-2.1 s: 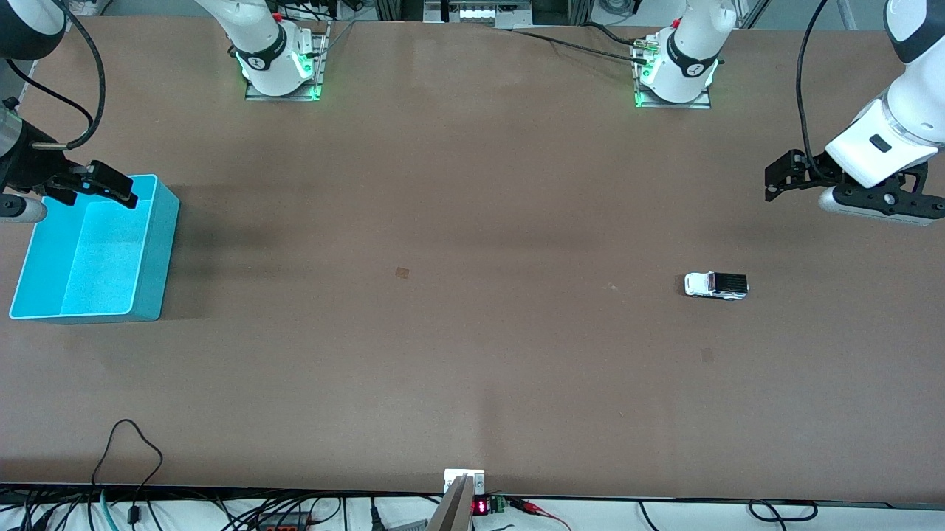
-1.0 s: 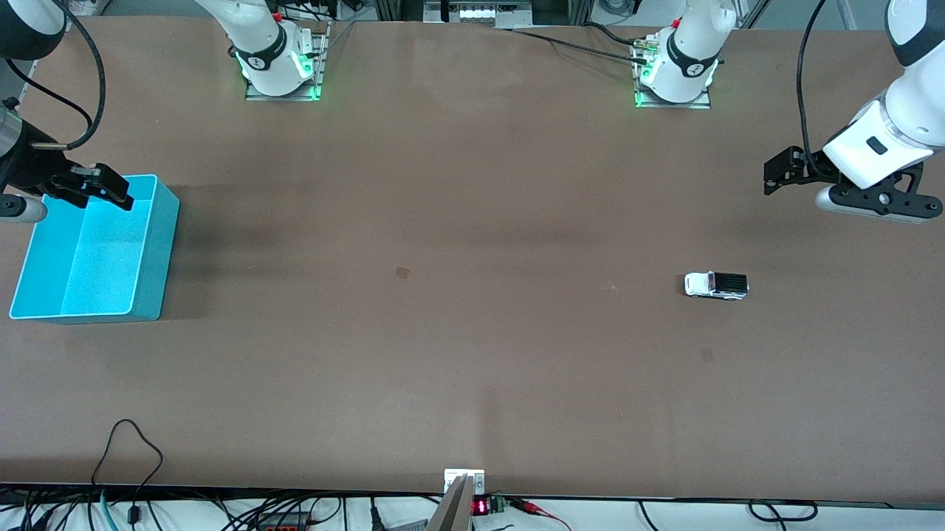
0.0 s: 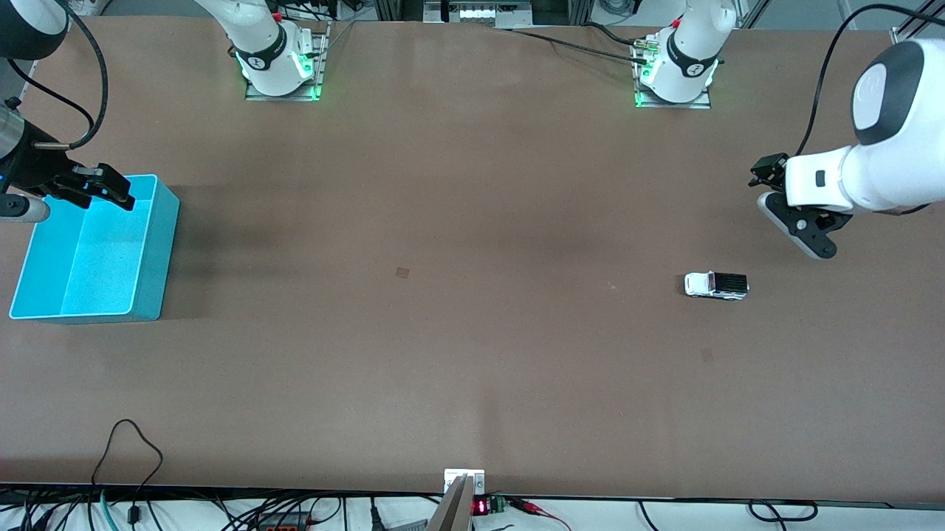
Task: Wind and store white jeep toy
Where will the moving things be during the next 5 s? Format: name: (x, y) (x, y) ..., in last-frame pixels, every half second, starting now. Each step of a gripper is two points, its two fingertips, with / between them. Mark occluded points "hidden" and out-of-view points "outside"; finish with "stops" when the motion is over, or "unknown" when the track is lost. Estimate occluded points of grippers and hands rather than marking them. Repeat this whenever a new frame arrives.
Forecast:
white jeep toy: (716, 286) (716, 286) (716, 286) (716, 286) (716, 286) (715, 283) (721, 283) (744, 283) (778, 281) (790, 280) (796, 279)
robot's left gripper: (755, 183)/(791, 217) (742, 227)/(763, 266) (724, 251)/(731, 289) (712, 259)/(718, 295) (719, 264)/(724, 300) (718, 274)/(720, 293) (721, 274)/(723, 293) (742, 272)/(747, 292) (780, 271)/(784, 290) (799, 269)/(803, 288) (803, 269)/(807, 288)

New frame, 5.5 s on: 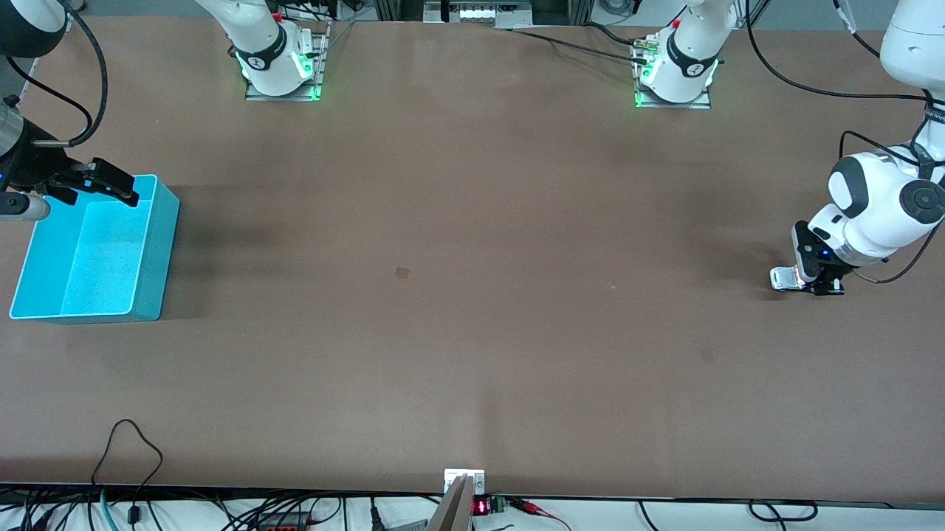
white jeep toy: (802, 279) (801, 277) (801, 275) (781, 274) (727, 274) (645, 276) (544, 279) (437, 280) (338, 281) (261, 282) (217, 282)
robot's left gripper: (804, 269)/(808, 288) (806, 269)/(811, 288) (800, 258)/(806, 286) (812, 244)/(817, 282) (821, 239)/(834, 281) (791, 226)/(820, 264) (758, 220)/(803, 245) (780, 228)/(836, 233) (799, 217)/(858, 218) (795, 200)/(854, 204) (791, 196)/(850, 202)

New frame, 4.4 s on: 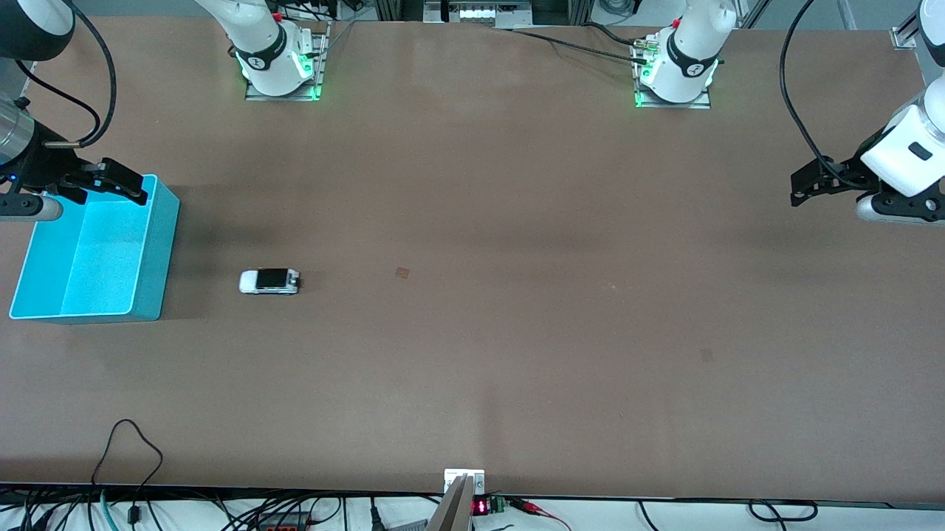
white jeep toy: (270, 282) (223, 282) (214, 282) (214, 282) (214, 282) (214, 282) (214, 282) (214, 282) (208, 287) (185, 304) (154, 287)
robot's right gripper: (86, 199)/(142, 200) (90, 200)/(145, 201) (123, 219)/(173, 213) (153, 253)/(193, 229) (167, 278)/(198, 248) (184, 296)/(209, 263) (194, 296)/(217, 263) (202, 295)/(220, 268) (204, 295)/(217, 276) (176, 317)/(194, 298) (123, 298)/(147, 284)

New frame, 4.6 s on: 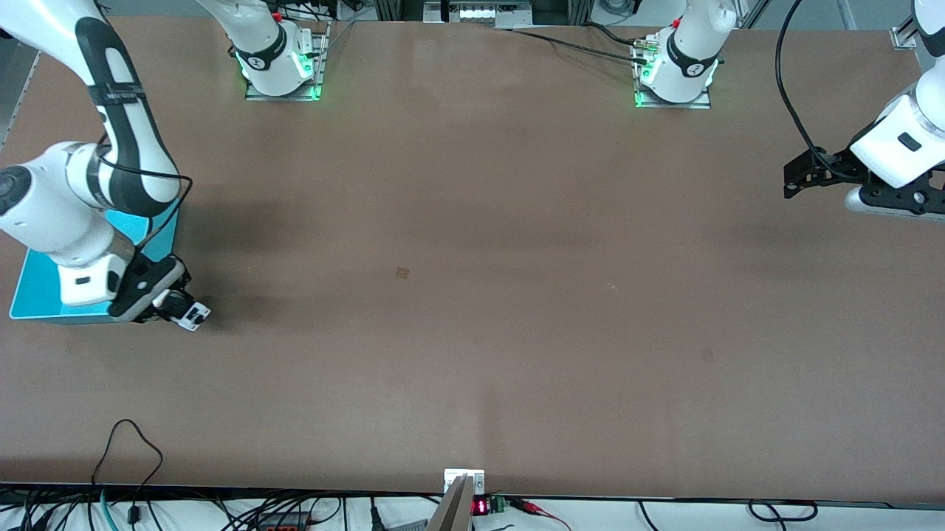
white jeep toy: (180, 308) (146, 281) (113, 253) (101, 237) (108, 234) (115, 237) stops
robot's right gripper: (164, 317)/(184, 299) (113, 290)/(138, 277) (77, 256)/(101, 250) (86, 240)/(108, 240) (90, 237)/(111, 239) (102, 237)/(123, 240) (91, 240)/(120, 242) (51, 249)/(97, 246) (50, 238)/(103, 227) (71, 216)/(127, 210) (96, 197)/(155, 193)

